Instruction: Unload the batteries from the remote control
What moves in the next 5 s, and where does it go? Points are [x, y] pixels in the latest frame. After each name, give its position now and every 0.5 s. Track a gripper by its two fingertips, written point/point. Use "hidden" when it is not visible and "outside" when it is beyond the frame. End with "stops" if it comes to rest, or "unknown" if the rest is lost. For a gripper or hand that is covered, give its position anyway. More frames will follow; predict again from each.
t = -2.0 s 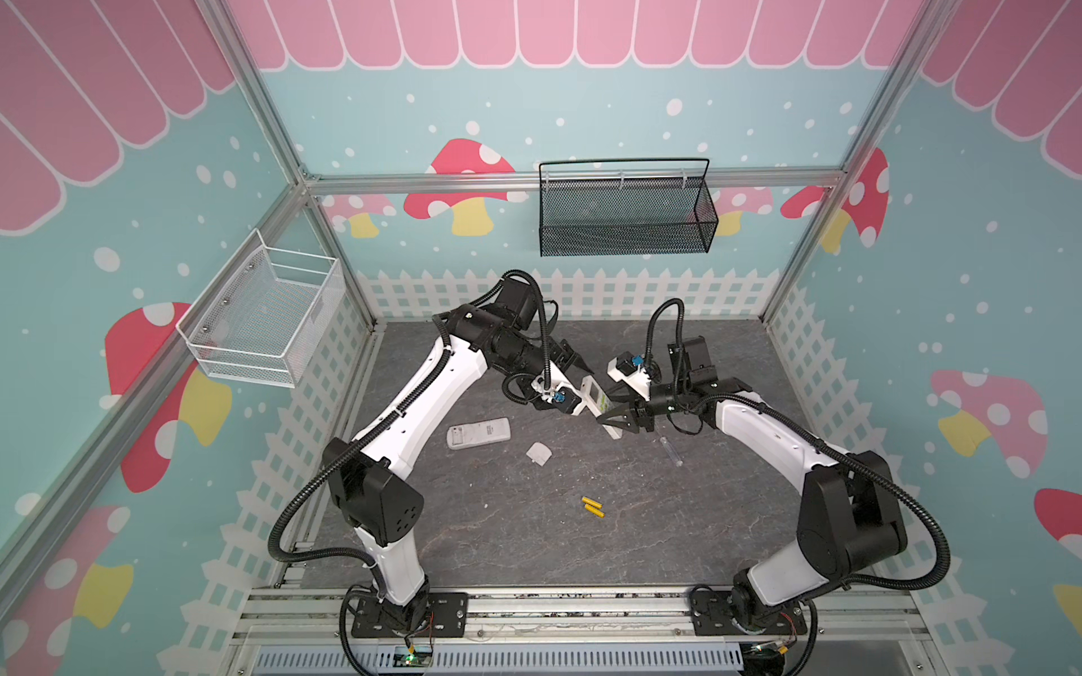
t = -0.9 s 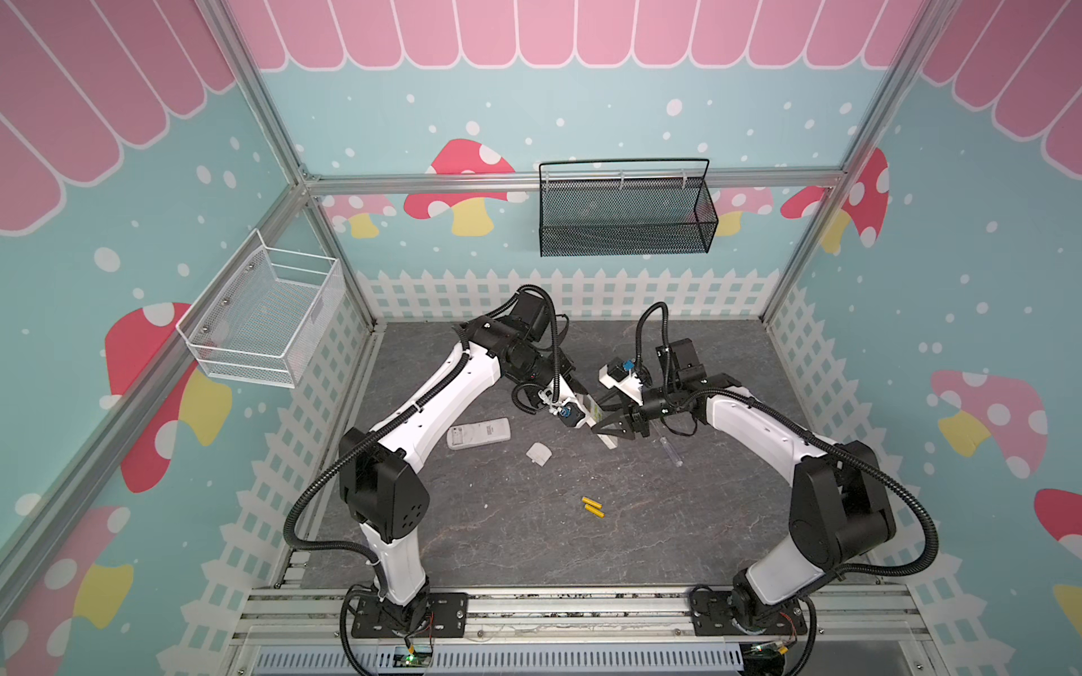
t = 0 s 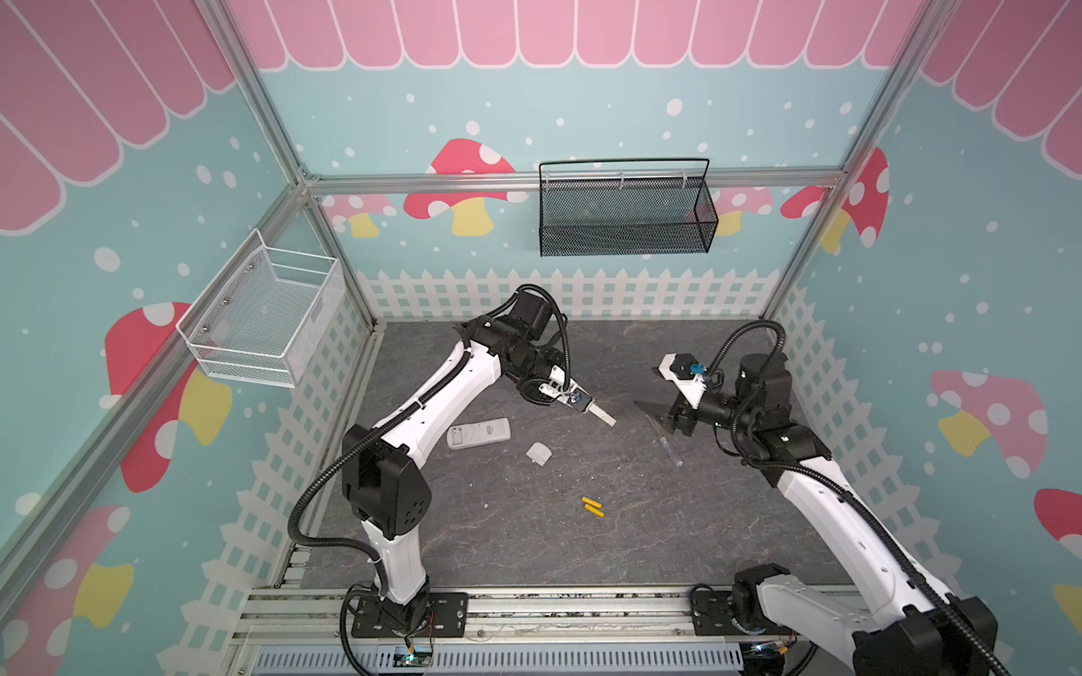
white remote control: [590, 407] [593, 397] [599, 411] [610, 405] [615, 404] [614, 404] [611, 404] [603, 404] [579, 408] [584, 421] [591, 425]
white battery cover: [607, 419] [612, 401] [619, 412] [631, 405] [637, 402] [635, 403] [632, 404] [645, 405] [682, 419] stops
left gripper: [575, 406]/[585, 397] [571, 402]/[576, 390] [583, 417]/[585, 407] [592, 412]/[592, 403] [596, 411]/[596, 402] [595, 410]/[595, 402] [593, 409]/[593, 401] [590, 409]/[590, 402] [570, 413]/[570, 405] [575, 426]/[575, 418] [575, 428]/[575, 421]
right gripper: [647, 419]/[634, 401] [666, 429]/[654, 402] [653, 435]/[642, 416] [641, 417]/[635, 404] [638, 410]/[634, 401] [637, 408]/[633, 401] [636, 408]/[633, 401] [641, 408]/[638, 401] [671, 412]/[666, 401] [687, 426]/[682, 416] [674, 451]/[675, 442]

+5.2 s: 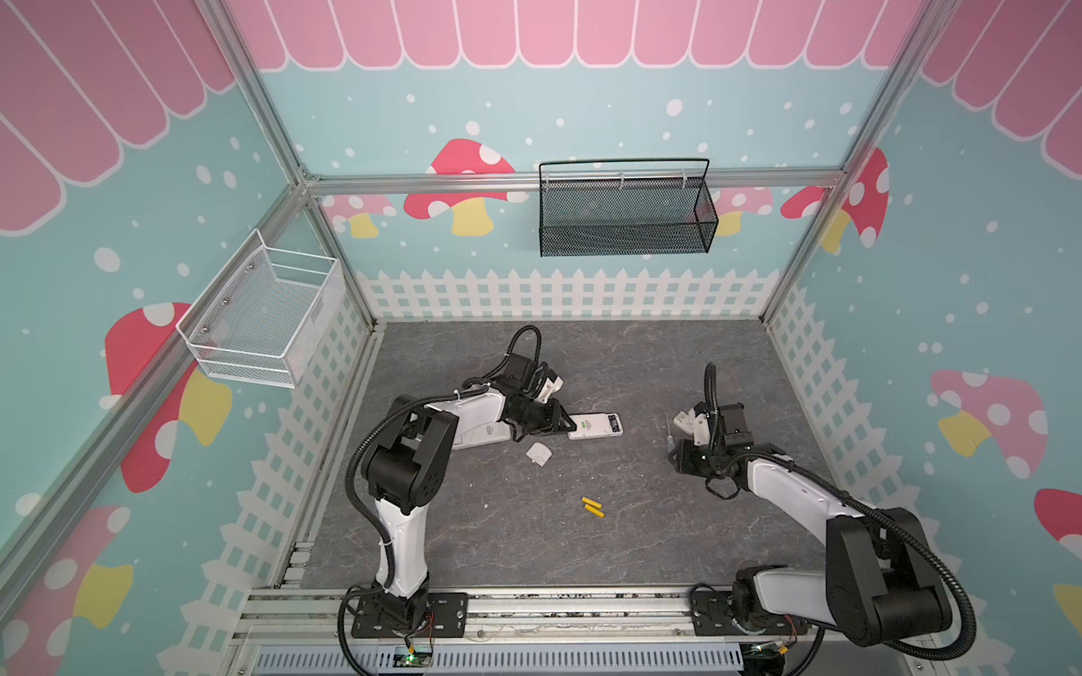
clear-handled screwdriver: [671, 446] [670, 445] [670, 443] [651, 390] [635, 398] [640, 401] [653, 383] [649, 378] [647, 376] [646, 377] [630, 371]
left gripper: [575, 429]/[575, 422] [573, 422]/[576, 413] [573, 412]/[580, 402] [578, 391]/[594, 382] [579, 390]/[598, 384] [587, 397]/[604, 396] [606, 384]/[621, 379] [627, 371]/[636, 363] [638, 366]/[642, 358] [633, 371]/[636, 366] [615, 365]/[616, 362]
right gripper: [670, 460]/[673, 451] [669, 458]/[673, 451] [668, 456]/[673, 451] [657, 418]/[660, 413] [644, 421]/[650, 416] [648, 416]/[653, 411] [669, 397]/[675, 392] [668, 391]/[675, 386] [667, 387]/[673, 382] [664, 389]/[672, 381] [659, 392]/[677, 377]

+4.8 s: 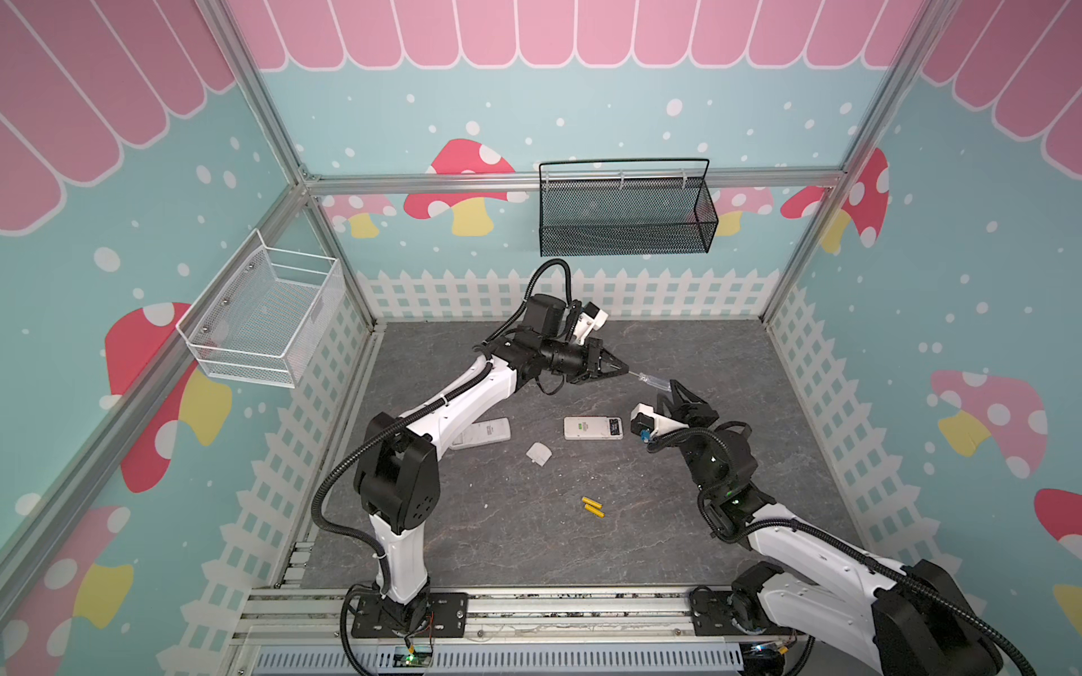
clear-handled screwdriver: [644, 377] [604, 361] [577, 360] [581, 365] [597, 362] [604, 363] [594, 362] [606, 365] [613, 370] [624, 374] [646, 389]
left gripper: [627, 372]/[629, 368] [590, 356]/[590, 353] [561, 357]/[561, 353] [562, 363]/[562, 360] [574, 362]/[574, 359] [582, 365]/[582, 361] [579, 364]/[579, 360] [586, 366]/[586, 362] [588, 370]/[588, 365] [577, 357]/[578, 349] [572, 366]/[576, 359]
right gripper: [664, 392]/[673, 380] [652, 394]/[674, 375] [651, 400]/[639, 380] [647, 389]/[638, 371] [639, 381]/[639, 367] [631, 374]/[636, 359] [624, 372]/[630, 362] [614, 372]/[618, 366] [611, 373]/[614, 369] [627, 378]/[630, 373] [650, 393]/[654, 388]

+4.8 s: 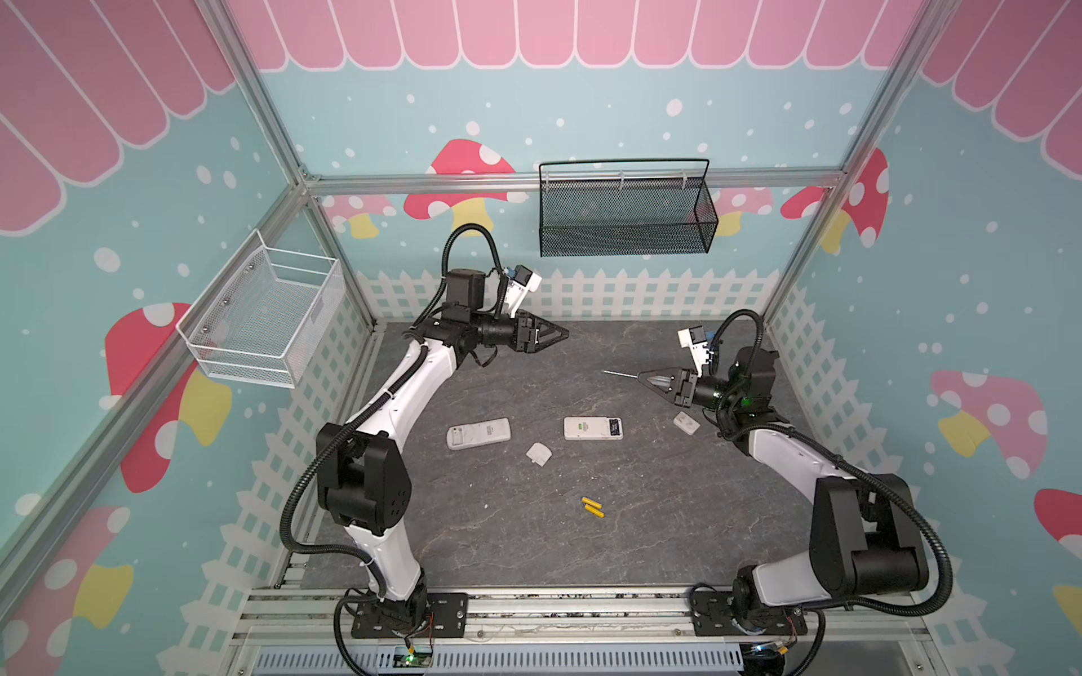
white remote control: [593, 428] [593, 428] [593, 428] [593, 428] [593, 429] [593, 431] [593, 431] [591, 435] [586, 459] [585, 466] [585, 468]
clear-handled screwdriver: [637, 377] [655, 402] [670, 424] [669, 428] [660, 436] [642, 448] [646, 443] [647, 446] [637, 464] [629, 468] [629, 468]
left gripper: [566, 338]/[568, 330] [578, 397]/[586, 393] [586, 444]/[600, 445] [582, 447]/[596, 449] [576, 459]/[589, 462] [571, 473]/[585, 478] [588, 433]/[604, 431] [584, 444]/[598, 446] [578, 468]/[591, 473] [578, 475]/[591, 480] [578, 475]/[592, 482]
right gripper: [644, 380]/[647, 375] [657, 407]/[662, 402] [668, 430]/[673, 425] [668, 433]/[673, 428] [661, 441]/[666, 436] [646, 455]/[651, 450] [649, 451]/[654, 446] [652, 454]/[657, 449] [640, 471]/[646, 466] stops

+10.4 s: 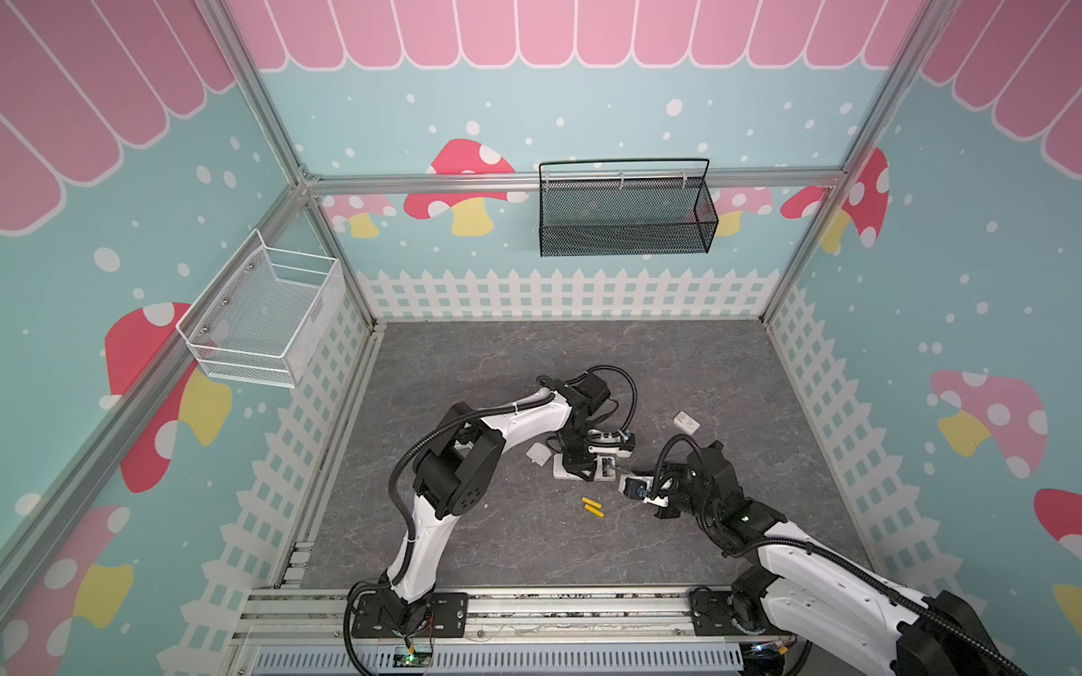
clear-handled screwdriver: [629, 472] [631, 460] [632, 451] [641, 430] [639, 426] [628, 437] [625, 444] stops
right gripper: [632, 477]/[637, 470] [637, 460]/[642, 453] [637, 453]/[642, 448] [646, 435]/[649, 430] [642, 429]/[644, 424] [632, 437]/[633, 432] [630, 443]/[631, 438] [626, 447]/[627, 442] stops

